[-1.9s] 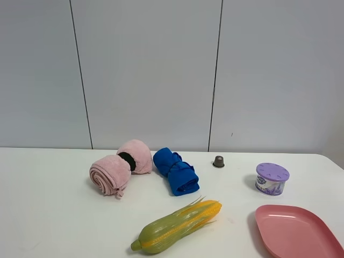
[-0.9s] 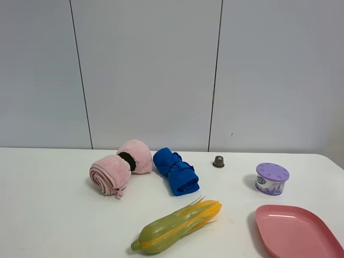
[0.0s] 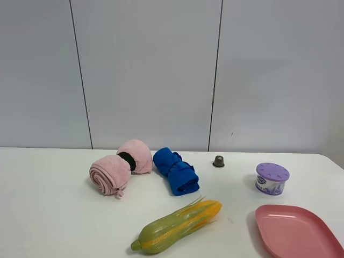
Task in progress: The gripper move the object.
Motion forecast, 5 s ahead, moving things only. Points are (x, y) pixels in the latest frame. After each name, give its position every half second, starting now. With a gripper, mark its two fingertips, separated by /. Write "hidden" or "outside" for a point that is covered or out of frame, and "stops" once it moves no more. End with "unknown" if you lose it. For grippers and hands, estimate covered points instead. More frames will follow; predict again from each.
purple-lidded air freshener tub: (272, 179) (272, 179) (272, 179) (272, 179) (272, 179) (272, 179) (272, 179) (273, 176) (273, 171) (267, 160) (188, 149)
black robot gripper: outside (305, 96)/(343, 88) (287, 124)/(324, 115) (269, 151)/(305, 142) (254, 173)/(290, 164) (253, 177)/(289, 168) (252, 181)/(288, 172) (254, 179)/(288, 171) (258, 174)/(290, 167) (254, 163)/(283, 155) (175, 157)/(202, 140)

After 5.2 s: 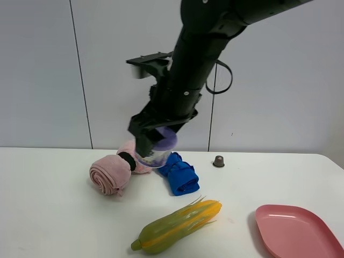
purple-lidded air freshener tub: (156, 147) (138, 167) (144, 195) (144, 197) (143, 192) stops
black robot gripper: (143, 157)/(170, 138) (123, 177)/(151, 158) (131, 207)/(157, 184) (132, 199)/(159, 173) (132, 173)/(161, 139) (148, 99)/(192, 79) (214, 35)/(260, 15) outside outside outside outside

